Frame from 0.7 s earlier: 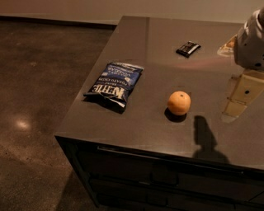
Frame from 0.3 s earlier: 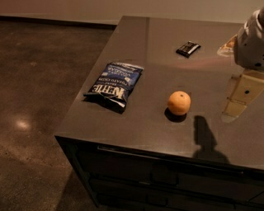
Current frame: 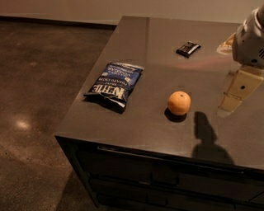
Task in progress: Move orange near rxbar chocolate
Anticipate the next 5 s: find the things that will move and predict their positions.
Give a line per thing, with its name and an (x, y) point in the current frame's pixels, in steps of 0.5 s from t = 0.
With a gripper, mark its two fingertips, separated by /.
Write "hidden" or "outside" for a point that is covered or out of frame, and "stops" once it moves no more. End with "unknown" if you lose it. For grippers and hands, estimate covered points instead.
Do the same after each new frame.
orange: (179, 103) (179, 103) (179, 103) (179, 103) (179, 103) (179, 103) (179, 103) (181, 96) (189, 82) (196, 71) (198, 68)
robot gripper: (222, 114)/(218, 50) (209, 112)/(212, 57) (200, 116)/(203, 65) (192, 122)/(194, 73) (187, 122)/(188, 80) (183, 120)/(184, 86) (179, 117)/(179, 93) (180, 110)/(181, 87) (188, 94)/(190, 73) (194, 82)/(197, 63) (194, 79)/(200, 62)

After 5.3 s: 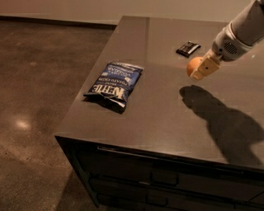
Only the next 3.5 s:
orange: (198, 68) (201, 57) (205, 46) (202, 48) (198, 52) (197, 52) (195, 53) (194, 54)
robot gripper: (193, 79)/(199, 62) (195, 67)/(202, 54) (198, 54)/(206, 46) (194, 54)/(204, 48) (190, 56)/(202, 52) (188, 58)/(201, 53) (187, 59)/(200, 55) (186, 60)/(199, 56)

